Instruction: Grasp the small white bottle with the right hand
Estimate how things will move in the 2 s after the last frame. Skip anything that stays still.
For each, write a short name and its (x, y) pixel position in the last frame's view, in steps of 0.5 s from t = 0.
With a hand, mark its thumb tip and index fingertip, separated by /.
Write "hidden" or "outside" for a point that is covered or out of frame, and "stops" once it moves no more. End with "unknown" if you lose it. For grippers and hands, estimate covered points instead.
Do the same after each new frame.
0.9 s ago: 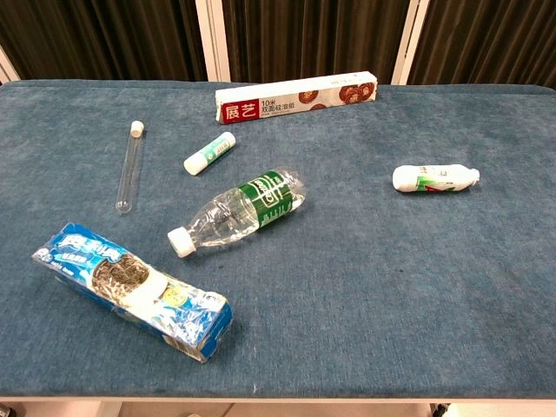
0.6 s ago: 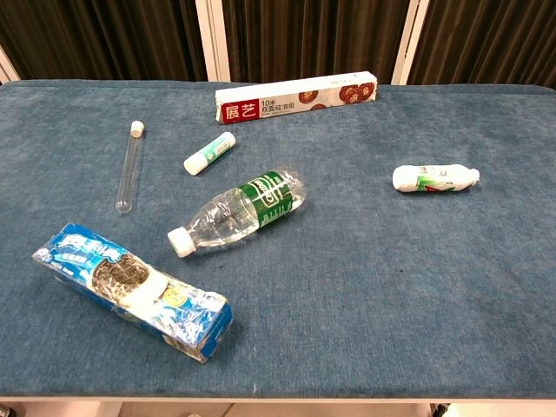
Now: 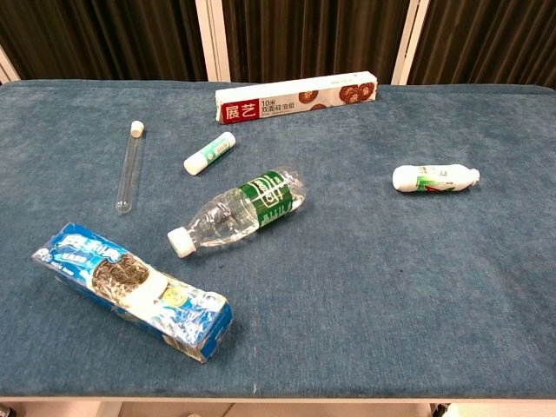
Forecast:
five-fingered robot hand: outside (551, 208)/(513, 116) (455, 194)/(427, 141) (434, 194)/(415, 155) (424, 194)/(422, 169)

